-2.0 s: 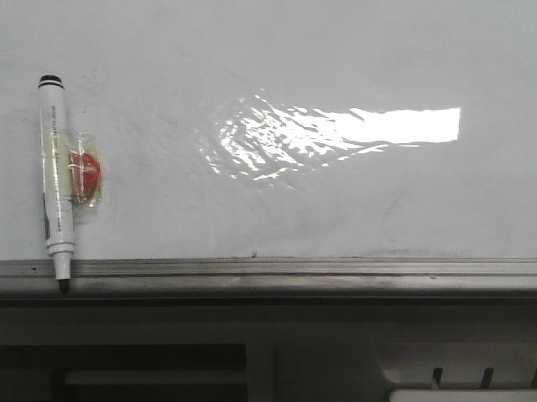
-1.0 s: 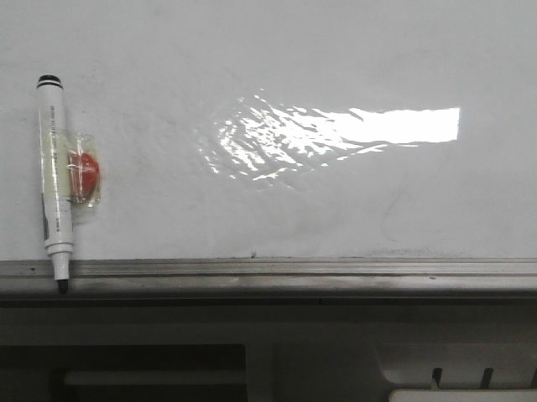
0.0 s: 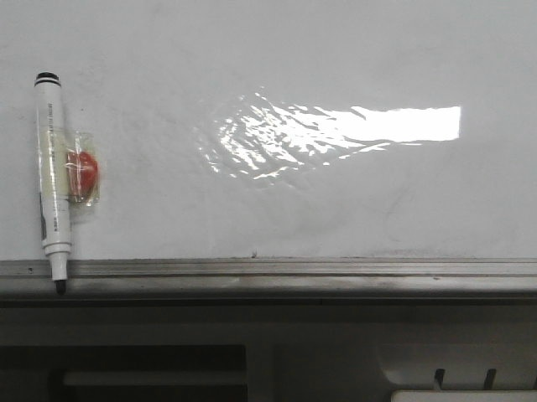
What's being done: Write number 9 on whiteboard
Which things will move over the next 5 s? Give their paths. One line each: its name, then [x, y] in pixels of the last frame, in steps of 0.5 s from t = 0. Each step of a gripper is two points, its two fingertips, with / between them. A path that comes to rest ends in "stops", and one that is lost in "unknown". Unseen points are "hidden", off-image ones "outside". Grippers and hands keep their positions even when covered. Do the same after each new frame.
white marker with taped red magnet: [60, 178] [60, 178] [60, 178] [60, 178] [60, 178] [60, 178] [80, 169] [127, 170] [165, 199] [166, 199] [175, 164]
left gripper: outside outside outside outside outside [109, 199]/[55, 180] [96, 199]/[59, 184] [131, 225]/[105, 201] [149, 266]/[126, 221] [151, 264]/[126, 218] [122, 192]/[97, 150]
right gripper: outside outside outside outside outside outside outside [495, 172]/[510, 205] [178, 102]/[267, 102] [164, 165]/[221, 164] [172, 140]/[220, 144]

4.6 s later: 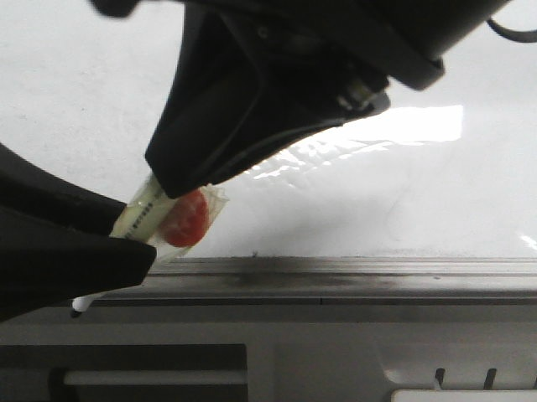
white marker with taped red magnet: [166, 199] [177, 155] [202, 96] [257, 0] [240, 0] [265, 53] [225, 108] [133, 55] [115, 64] [68, 69] [56, 130]
left gripper: [151, 263]/[126, 218] [114, 174]/[90, 133] [85, 102]/[60, 65] outside outside outside outside [116, 136]/[86, 92] [123, 131]/[86, 98] [85, 110]/[48, 94] [80, 163]/[19, 114]
right gripper: [161, 178]/[211, 176] [175, 131]/[222, 136] [186, 94]/[230, 104] outside outside outside [230, 67]/[270, 83] [148, 5]/[196, 23] [135, 5]/[203, 32] [106, 2]/[216, 42] [100, 2]/[218, 44]

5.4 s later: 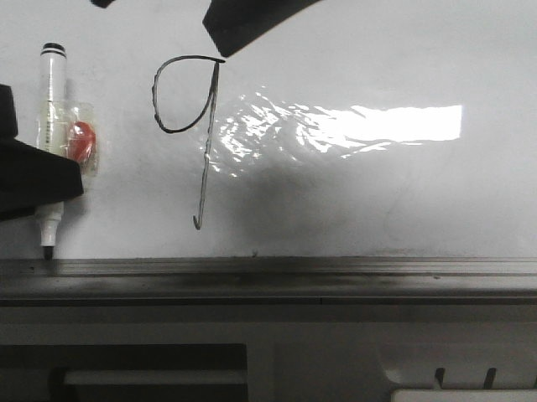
left gripper: [81, 179]/[16, 121] [91, 148]/[15, 96] [40, 48]/[5, 95] outside outside outside outside outside outside outside outside

